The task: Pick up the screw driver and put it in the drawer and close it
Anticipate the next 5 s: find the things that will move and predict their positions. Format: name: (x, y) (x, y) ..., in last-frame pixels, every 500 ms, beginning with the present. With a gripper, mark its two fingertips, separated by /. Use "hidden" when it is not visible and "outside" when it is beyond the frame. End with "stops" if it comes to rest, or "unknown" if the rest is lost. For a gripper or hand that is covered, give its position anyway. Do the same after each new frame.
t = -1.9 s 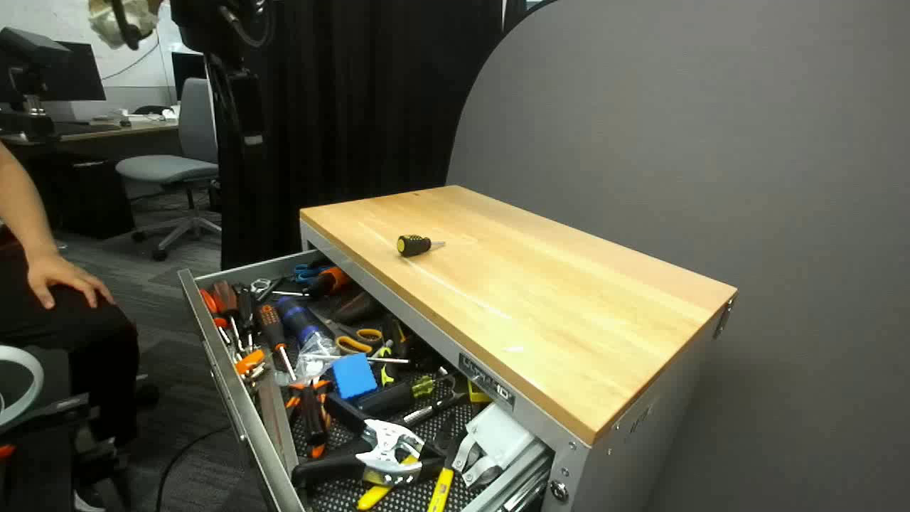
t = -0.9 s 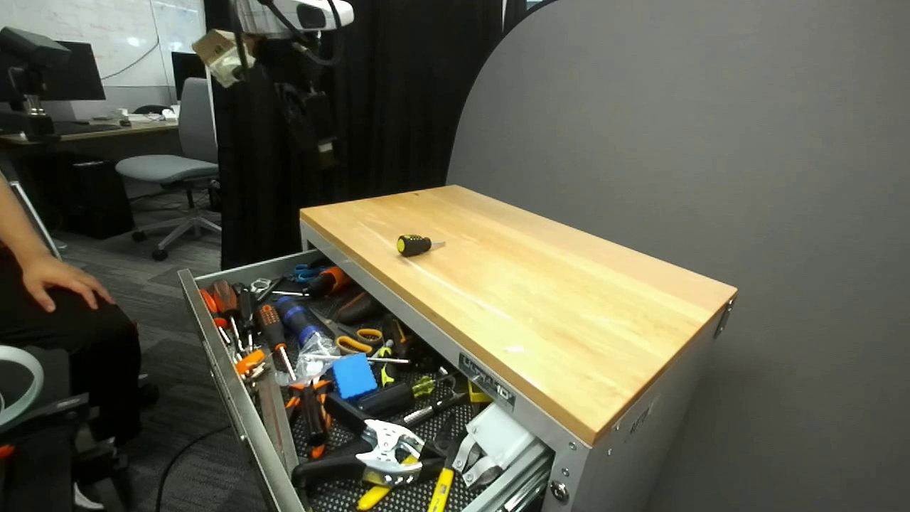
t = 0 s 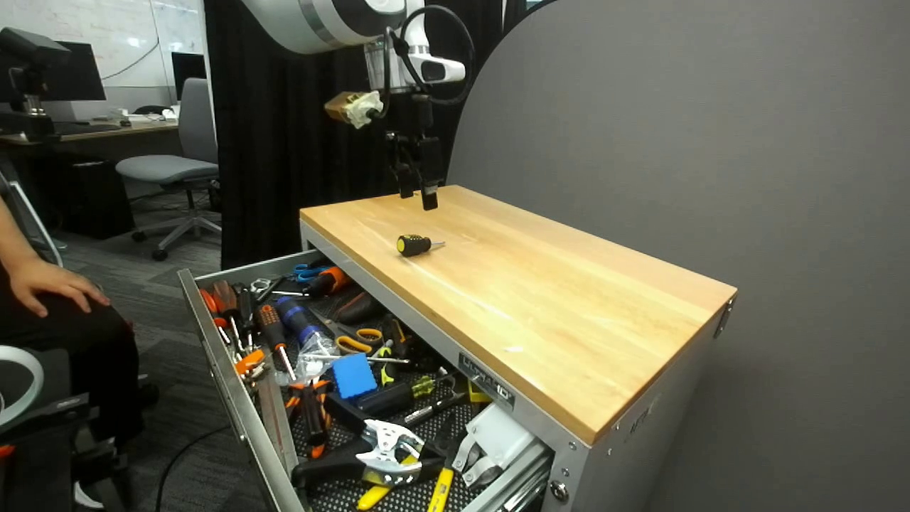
stubby black and yellow screwdriver: (417, 245) (417, 245) (412, 237) (420, 235) (424, 230) (425, 228) (429, 228) (433, 227) (424, 235) (400, 250) hidden
gripper: (432, 209)/(409, 199) (424, 220)/(402, 206) (391, 248)/(373, 233) (410, 235)/(392, 221) (425, 235)/(408, 220) (411, 243)/(400, 227) (420, 234)/(416, 227) (424, 234)/(423, 229) (424, 232)/(424, 227) (358, 280)/(362, 274) (311, 310)/(326, 291)

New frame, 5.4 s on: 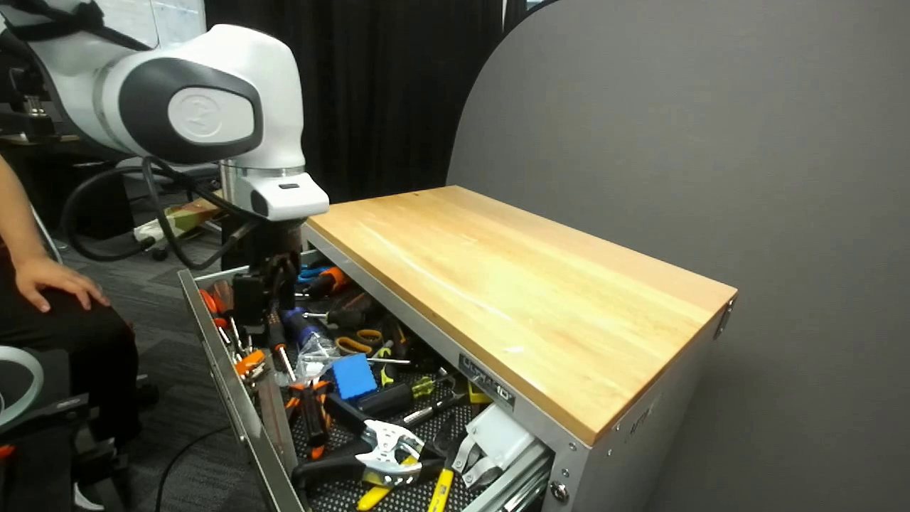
metal tool drawer with black front: (355, 384) (355, 384) (355, 384) (355, 384) (363, 383) (383, 380) (399, 377) (410, 372) (416, 367) stops
gripper: (266, 343)/(288, 309) (200, 393)/(232, 349) (169, 427)/(195, 399) (205, 416)/(206, 415) (222, 422)/(222, 421) (264, 393)/(264, 393) (294, 352)/(294, 351) (333, 314)/(334, 314) (357, 300)/(357, 300) (352, 287)/(354, 280) (309, 234)/(304, 219)

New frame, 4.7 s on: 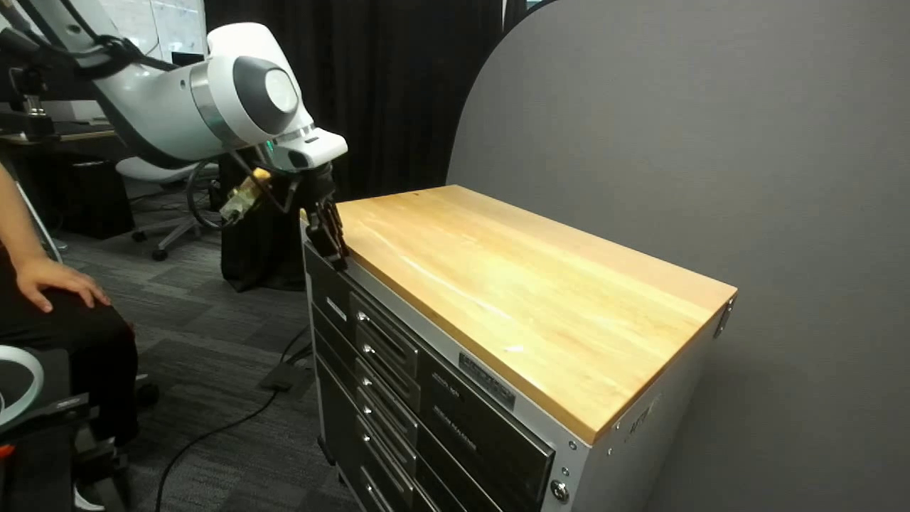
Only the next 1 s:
gripper: (343, 270)/(345, 258) (299, 214)/(288, 201) (339, 159)/(309, 154)

